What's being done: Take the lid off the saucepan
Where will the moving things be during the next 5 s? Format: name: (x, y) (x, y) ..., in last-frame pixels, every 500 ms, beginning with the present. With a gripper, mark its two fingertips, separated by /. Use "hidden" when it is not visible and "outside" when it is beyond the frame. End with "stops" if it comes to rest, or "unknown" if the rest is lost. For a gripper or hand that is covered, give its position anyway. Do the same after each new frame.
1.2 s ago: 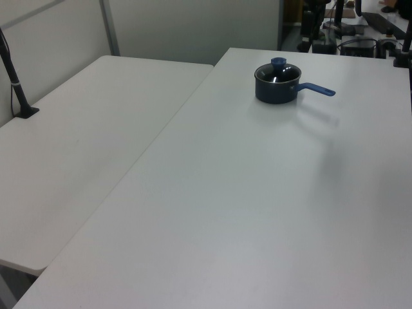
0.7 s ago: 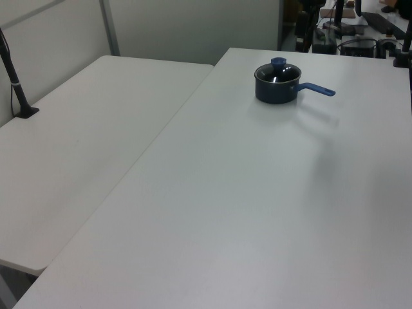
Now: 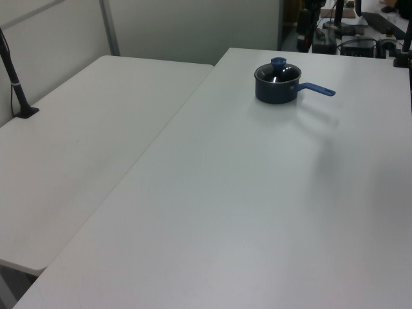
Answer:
glass lid with blue knob: (277, 71) (277, 71) (277, 71) (277, 71) (277, 71) (277, 67) (283, 66) (300, 94) (300, 136) (286, 151) (286, 151)
gripper: (308, 39)/(301, 48) (300, 30)/(293, 41) (288, 46)/(278, 58) (287, 54)/(276, 66) (283, 60)/(274, 71) (282, 62)/(273, 69) (284, 46)/(277, 53) (302, 89)/(301, 98) (297, 125)/(296, 137) (290, 138)/(287, 150) (288, 111)/(280, 130)

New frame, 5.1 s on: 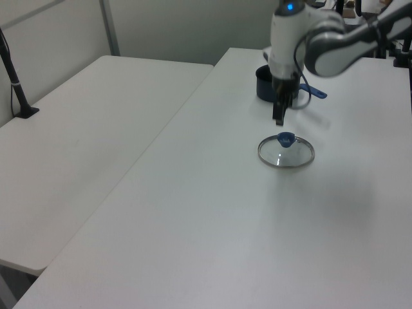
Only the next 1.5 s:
gripper: (288, 106)/(280, 125) (302, 50)/(285, 63) (321, 28)/(310, 39) (318, 31)/(310, 43)

